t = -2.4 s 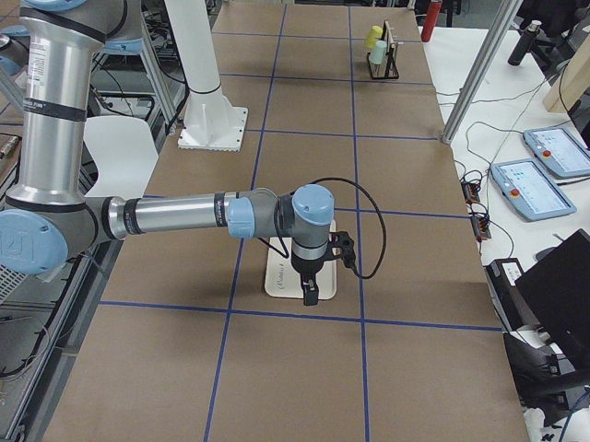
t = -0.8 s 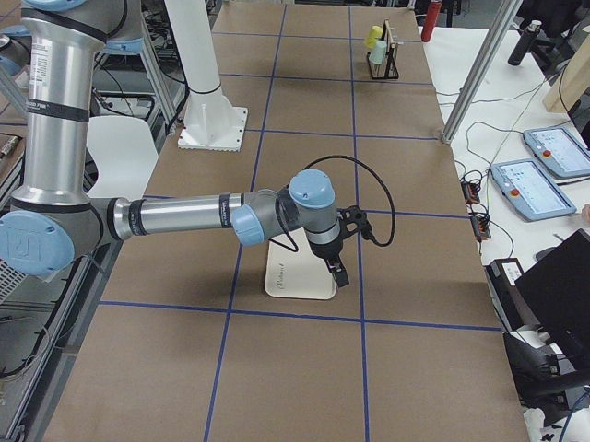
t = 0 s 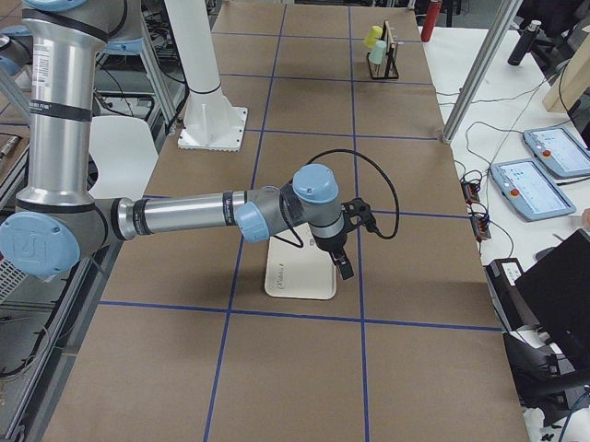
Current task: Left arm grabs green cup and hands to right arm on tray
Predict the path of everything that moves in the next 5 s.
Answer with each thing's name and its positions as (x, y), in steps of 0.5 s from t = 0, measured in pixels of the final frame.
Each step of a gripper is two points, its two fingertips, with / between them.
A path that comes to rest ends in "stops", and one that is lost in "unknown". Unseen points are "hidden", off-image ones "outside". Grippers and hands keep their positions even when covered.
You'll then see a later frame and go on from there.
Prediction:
pale green cup: (378, 52) (378, 52) (378, 52) (378, 52) (378, 52) (378, 52) (378, 52) (378, 52) (378, 52) (381, 45) (383, 37)
robot's left gripper: outside (384, 9)/(377, 17) (383, 29)/(378, 38) (379, 39)/(374, 48) (380, 42)/(375, 52) (383, 43)/(377, 53) (382, 44)/(378, 54) (382, 44)/(377, 54) (381, 46)/(377, 54) (383, 43)/(380, 50) (385, 28)/(382, 34)

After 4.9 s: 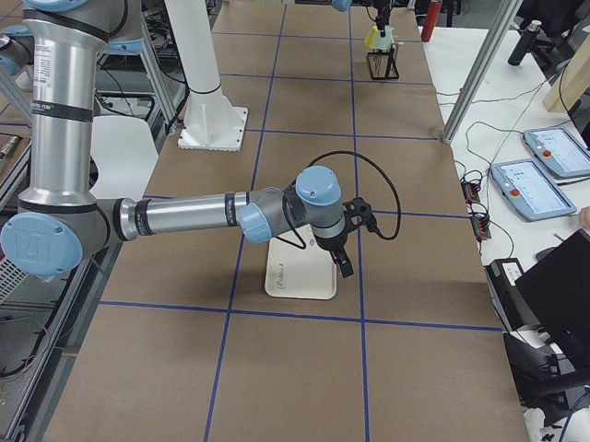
pale green cup: (383, 38) (378, 33) (373, 29) (367, 29) (359, 38) (346, 39) (331, 34) (319, 30) (314, 29) (310, 28) (306, 27)
robot's left gripper: (385, 31)/(382, 37) (377, 16)/(374, 22) (373, 15)/(372, 19) (368, 23)/(368, 24) (358, 38)/(358, 37) (348, 41)/(349, 37) (332, 42)/(331, 33) (322, 30)/(321, 17) (318, 29)/(317, 14) (316, 31)/(315, 16) (308, 31)/(307, 17)
robot's right gripper: (331, 246)/(345, 273) (330, 241)/(344, 268) (344, 214)/(354, 242) (355, 169)/(361, 196) (359, 121)/(362, 149) (353, 96)/(357, 124) (336, 79)/(342, 107) (319, 56)/(326, 84) (303, 35)/(308, 62) (293, 20)/(297, 45) (296, 16)/(300, 41)

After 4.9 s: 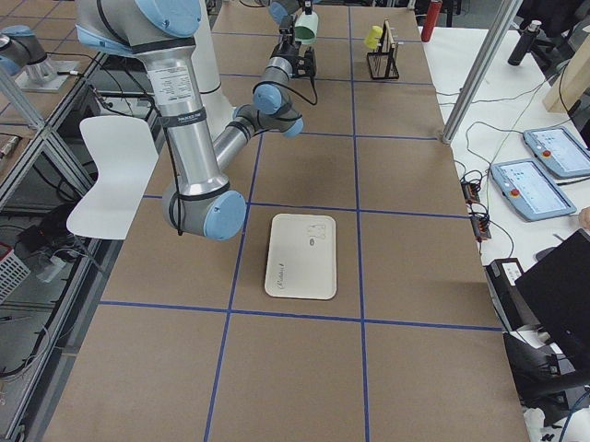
robot's right gripper: (295, 17)/(299, 41) (300, 15)/(303, 39) (299, 16)/(302, 40) (297, 15)/(300, 39) (297, 15)/(299, 39) (298, 18)/(300, 38) (300, 19)/(301, 38) (301, 20)/(302, 36) (302, 21)/(303, 35) (303, 22)/(304, 31) (305, 26)/(305, 28)

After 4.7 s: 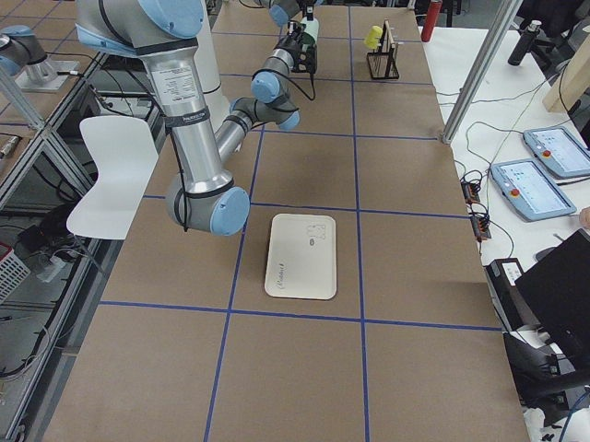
pale green cup: (310, 31) (314, 35) (318, 39) (329, 75) (341, 111) (352, 148) (337, 173) (320, 197) (309, 212) (302, 221) (301, 225)
robot's left gripper: (309, 37)/(310, 22) (312, 38)/(310, 19) (319, 41)/(317, 23) (321, 42)/(318, 25) (324, 49)/(323, 35) (330, 59)/(329, 54) (334, 57)/(331, 61) (339, 40)/(334, 49) (347, 4)/(341, 13) outside outside
robot's right gripper: (304, 26)/(304, 28) (305, 25)/(305, 26) (314, 34)/(314, 35) (335, 64)/(335, 65) (357, 104)/(356, 105) (355, 138)/(355, 139) (337, 172)/(337, 173) (320, 191)/(320, 192) (306, 204)/(306, 205) (301, 211)/(301, 212) (303, 215)/(303, 216)

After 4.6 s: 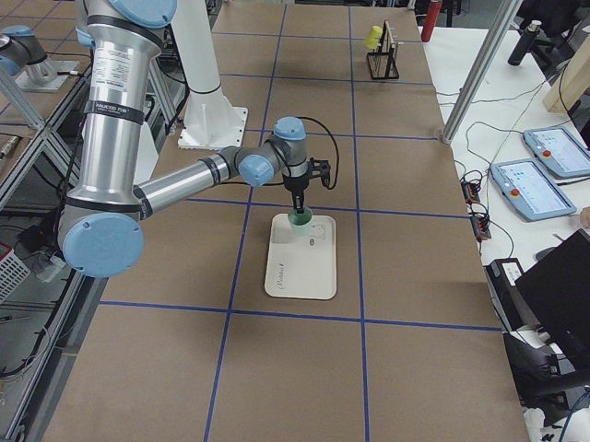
robot's right gripper: (301, 212)/(301, 213) (304, 214)/(304, 217) (307, 198)/(309, 217) (317, 196)/(321, 216) (329, 217)/(338, 241) (320, 263)/(328, 293) (295, 290)/(298, 321) (295, 289)/(297, 320) (295, 287)/(298, 319) stops

